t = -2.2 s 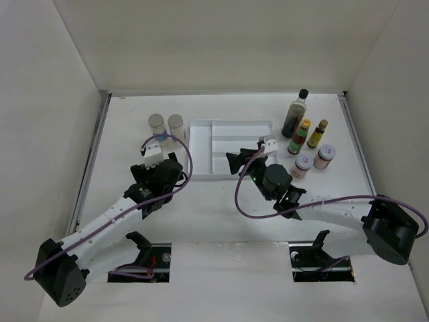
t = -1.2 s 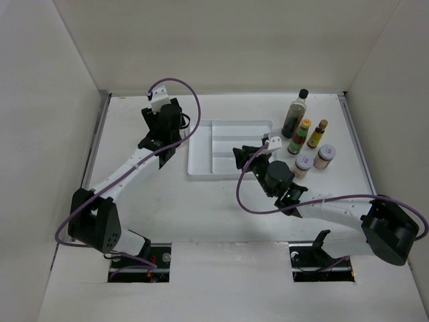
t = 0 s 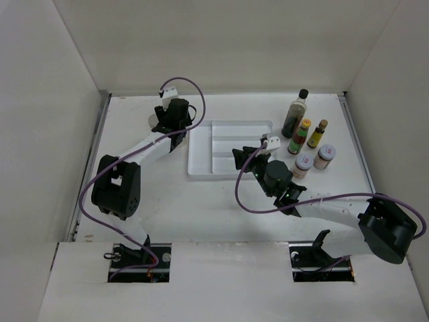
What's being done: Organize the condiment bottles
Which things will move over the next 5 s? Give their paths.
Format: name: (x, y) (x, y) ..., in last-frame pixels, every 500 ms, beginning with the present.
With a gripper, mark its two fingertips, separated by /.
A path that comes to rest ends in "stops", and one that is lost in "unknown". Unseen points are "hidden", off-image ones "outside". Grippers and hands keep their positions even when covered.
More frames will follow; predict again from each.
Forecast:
tall shaker with blue label: (158, 128) (158, 128) (158, 128) (158, 128) hidden hidden hidden hidden hidden (200, 156) (200, 156)
robot's left gripper: (169, 120)/(182, 117) (177, 104)/(191, 100) (190, 119)/(203, 117) (184, 114)/(206, 110) (143, 121)/(165, 111) (144, 126)/(164, 117) (154, 129)/(167, 124) (182, 143)/(197, 141) (191, 150)/(208, 149) (174, 158)/(199, 155) (155, 175)/(177, 165)
robot's right gripper: (233, 149)/(243, 147) (238, 148)/(242, 147) (249, 143)/(253, 143) (247, 144)/(259, 142) (235, 150)/(255, 146) (230, 152)/(250, 147) (230, 152)/(249, 147) (234, 147)/(254, 144) (239, 146)/(255, 144) (251, 143)/(255, 143) (288, 89)/(309, 96)

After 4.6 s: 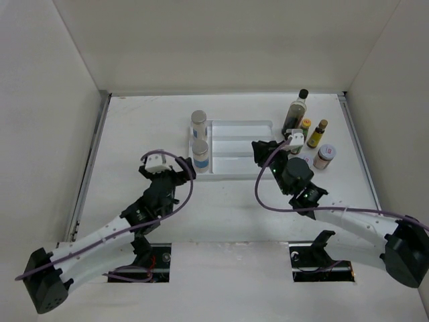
dark bottle with black cap: (294, 115) (294, 115) (294, 115) (294, 115) (284, 98) (242, 111) (226, 111) (223, 114) stops
robot's left gripper: (165, 163)/(189, 158) (156, 173)/(177, 163) (151, 166)/(169, 153) (154, 164)/(172, 152) (158, 163)/(177, 152) (158, 163)/(177, 152) (159, 164)/(178, 153) stops
robot's right gripper: (253, 141)/(258, 140) (295, 83)/(319, 92) (297, 93)/(318, 100) (301, 95)/(309, 97) (296, 78)/(305, 79) (237, 80)/(245, 79) (223, 87)/(231, 86) (217, 96)/(229, 94) (256, 93)/(278, 94) (295, 114)/(317, 121) (302, 120)/(310, 122)

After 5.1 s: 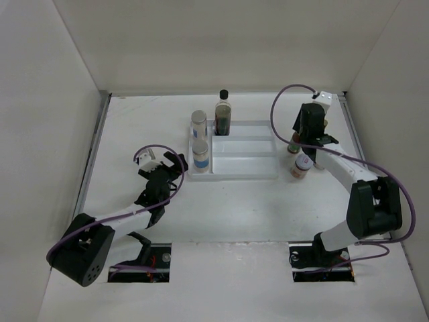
red sauce bottle with green label: (299, 138) (261, 124) (249, 120) (245, 120) (239, 119) stops
small bottle with yellow label: (317, 134) (317, 134) (317, 134) (317, 134) (317, 134) (317, 134) (317, 134) (317, 134) (298, 127) (268, 118) (259, 121)
robot's right gripper: (301, 119)/(310, 122) (262, 102)/(270, 103) (248, 100)/(256, 100) (245, 97)/(253, 97) (236, 101)/(246, 102) (252, 101)/(270, 104) (314, 107)/(331, 117) (319, 120)/(330, 126) (304, 117)/(311, 119) (268, 103)/(275, 104) (258, 111)/(266, 112)

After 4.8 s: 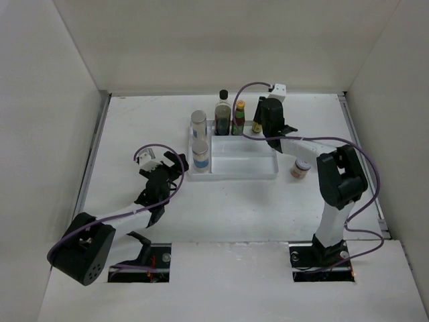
short jar with white lid: (302, 166) (302, 166) (302, 166) (302, 166) hidden hidden (268, 142) hidden (267, 140) stops
robot's right gripper: (260, 109)/(267, 110) (256, 109)/(269, 112) (290, 129)/(311, 138) (295, 157)/(315, 166) (293, 152)/(309, 158) (259, 137)/(275, 139) (262, 131)/(278, 133) (260, 137)/(276, 138) (300, 116)/(321, 127) (326, 142)/(344, 155) (318, 148)/(331, 157)

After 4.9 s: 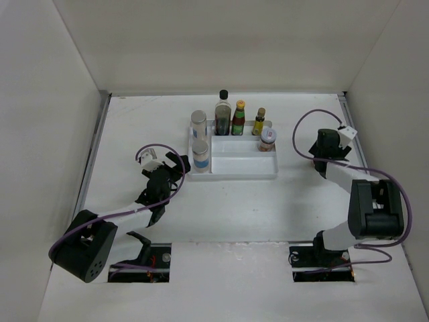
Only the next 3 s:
short jar with white lid: (324, 157) (285, 160) (268, 162) stops
robot's left gripper: (168, 166)/(186, 156) (168, 166)/(185, 155) (164, 165)/(181, 153) (157, 169)/(174, 156) (153, 171)/(170, 157) (147, 174)/(164, 159) (148, 173)/(164, 158)
robot's right gripper: (320, 149)/(333, 158) (276, 145)/(292, 149) (259, 159)/(275, 160) (262, 142)/(284, 145) (250, 159)/(271, 159) (226, 187)/(244, 180) (224, 188)/(242, 179)

